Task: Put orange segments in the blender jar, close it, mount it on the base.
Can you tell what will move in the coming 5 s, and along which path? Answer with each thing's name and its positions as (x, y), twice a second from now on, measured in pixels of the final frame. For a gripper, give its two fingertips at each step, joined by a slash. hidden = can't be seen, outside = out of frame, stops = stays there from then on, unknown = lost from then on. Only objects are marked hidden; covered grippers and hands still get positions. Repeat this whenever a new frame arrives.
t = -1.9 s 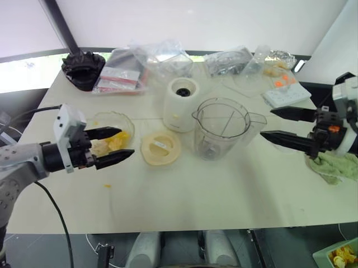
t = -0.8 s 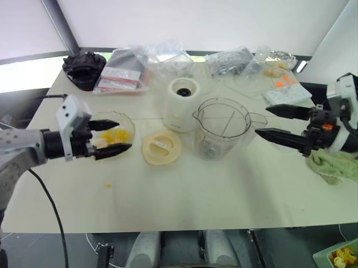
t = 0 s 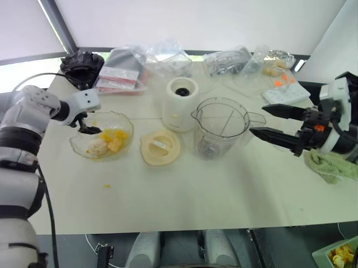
peeled orange piece: (98, 147) (98, 147) (98, 147) (99, 146) (100, 146) (101, 146) (100, 145) (100, 145) (100, 146) (100, 145) (99, 139)
left gripper: (102, 131)/(95, 112) (105, 143)/(100, 120) (109, 146)/(102, 123) (107, 151)/(101, 130) (107, 154)/(102, 133) (108, 153)/(102, 134) (107, 151)/(102, 137) (106, 150)/(102, 138) (106, 151)/(102, 138) (106, 150)/(102, 137) (105, 142)/(101, 131)
right gripper: (249, 130)/(261, 108) (247, 128)/(260, 106) (246, 127)/(259, 106) (246, 128)/(260, 106) (246, 128)/(261, 106) (247, 127)/(262, 105) (247, 126)/(262, 104) (246, 126)/(261, 104) (244, 126)/(260, 104) stops

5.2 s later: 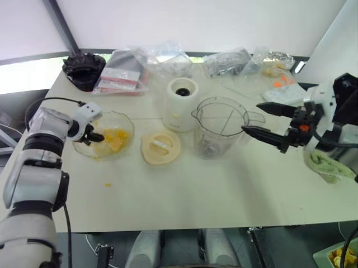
peeled orange piece: (98, 136) (101, 110) (178, 56) (233, 82) (223, 107) (212, 129) (204, 146) (204, 146) (203, 146) (200, 146) (200, 146)
left gripper: (105, 138)/(101, 128) (110, 112)/(105, 104) (187, 59)/(179, 47) (242, 87)/(233, 70) (230, 114)/(225, 95) (212, 102)/(205, 84) (192, 107)/(185, 89) (177, 164)/(169, 144) (190, 167)/(179, 147) (191, 166)/(181, 145) (189, 164)/(179, 143)
right gripper: (241, 127)/(256, 105) (241, 126)/(256, 104) (252, 130)/(272, 109) (269, 138)/(296, 120) (276, 143)/(307, 127) (290, 151)/(323, 138) (308, 156)/(341, 147) (332, 151)/(357, 146) (320, 147)/(349, 146) (310, 141)/(337, 139) (309, 136)/(332, 134)

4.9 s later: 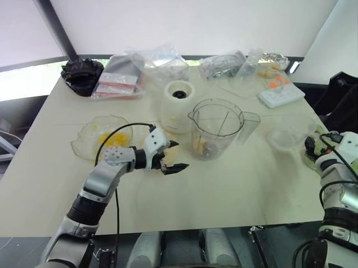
translucent plastic measuring cup: (295, 134) (295, 134) (295, 134) (296, 130) (296, 127) (296, 104) (282, 95) (275, 86) (260, 83) (253, 85) (266, 82)
left gripper: (189, 165)/(179, 143) (189, 162)/(178, 142) (190, 160)/(179, 139) (189, 160)/(178, 139) (188, 160)/(178, 138) (189, 157)/(178, 137) (191, 148)/(180, 129) stops
right gripper: (308, 136)/(332, 134) (310, 136)/(330, 133) (314, 136)/(323, 133) (315, 131)/(322, 129) (315, 127)/(322, 125) (321, 103)/(327, 101) (311, 81)/(318, 79) (305, 64)/(312, 61) (283, 58)/(290, 55) (277, 57)/(284, 54) (292, 59)/(299, 55)

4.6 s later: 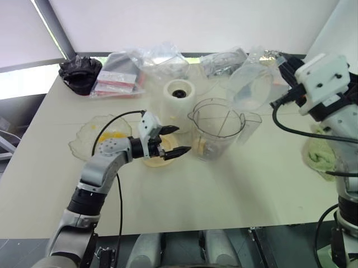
translucent plastic measuring cup: (253, 85) (269, 81) (285, 76) (304, 85) (311, 115) (302, 128) (295, 130) (291, 133) (289, 135) stops
left gripper: (191, 148)/(180, 128) (192, 148)/(180, 129) (192, 148)/(181, 129) (192, 149)/(181, 129) (192, 148)/(181, 128) (187, 146)/(177, 124) (187, 146)/(177, 124) (188, 146)/(178, 125) (189, 146)/(179, 125) (187, 148)/(177, 126) (173, 145)/(167, 122)
right gripper: (277, 58)/(283, 54) (296, 59)/(303, 55) (316, 60)/(322, 57) (332, 79)/(339, 77) (331, 117)/(337, 115) (322, 130)/(329, 128) (314, 133)/(324, 130) (308, 139)/(326, 135) (302, 145)/(327, 147) (301, 149)/(329, 154) (271, 148)/(296, 141)

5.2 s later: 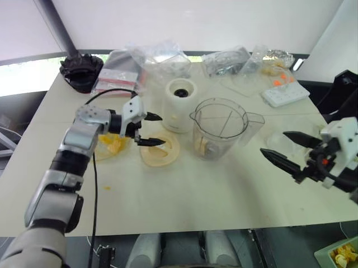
peeled orange piece: (200, 146) (202, 146) (204, 146) (204, 146) (204, 146) (204, 146) (201, 145) (198, 145) (192, 148) (184, 152) (178, 155)
beige blender lid: (161, 148) (161, 148) (162, 149) (166, 148) (173, 133) (167, 132) (161, 123) (168, 62) (177, 71) (187, 97) (195, 116)
clear blender jar: (220, 129) (220, 129) (220, 129) (220, 129) (220, 129) (220, 129) (220, 129) (215, 127) (206, 130) (197, 134) (189, 137)
left gripper: (166, 142)/(163, 119) (164, 148)/(164, 133) (165, 150)/(166, 141) (170, 148)/(170, 141) (178, 135)/(176, 127) (171, 133)/(169, 125) (166, 124)/(162, 116) (170, 64)/(164, 51) (180, 73)/(175, 60) (191, 99)/(189, 88) (201, 117)/(200, 107)
right gripper: (260, 149)/(282, 132) (247, 154)/(269, 133) (242, 154)/(267, 131) (243, 157)/(269, 139) (246, 148)/(271, 142) (242, 136)/(267, 130) (239, 127)/(261, 123) (239, 125)/(249, 122) (232, 127)/(239, 123) (223, 129)/(230, 126) (216, 131)/(223, 128)

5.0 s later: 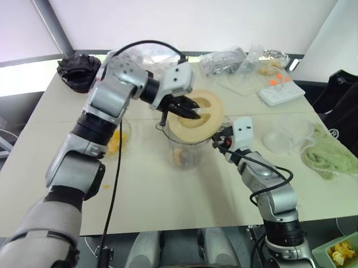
peeled orange piece: (178, 155) (177, 155) (175, 157) (176, 160) (176, 159) (176, 159) (177, 155) (181, 145) (191, 108) (168, 64) (165, 68)
beige blender lid: (195, 116) (186, 122) (181, 130) (182, 132) (179, 128) (177, 126) (176, 124) (183, 110) (208, 54) (183, 1) (176, 11)
clear blender jar: (189, 137) (188, 138) (185, 140) (186, 141) (183, 141) (181, 140) (181, 137) (188, 125) (207, 83) (182, 37) (177, 47)
left gripper: (201, 117)/(200, 107) (192, 122)/(190, 112) (186, 132)/(187, 122) (188, 133)/(189, 125) (184, 127)/(182, 119) (183, 124)/(178, 117) (189, 115)/(178, 103) (172, 113)/(157, 102) (149, 138)/(135, 130) (161, 137)/(142, 126) (160, 140)/(141, 129)
right gripper: (216, 131)/(223, 128) (215, 132)/(222, 129) (211, 133)/(218, 130) (213, 133)/(219, 130) (207, 127)/(213, 124) (204, 123)/(210, 120) (204, 120)/(211, 116) (213, 111)/(220, 108) (240, 67)/(247, 64) (213, 25)/(219, 21) (204, 32)/(211, 29)

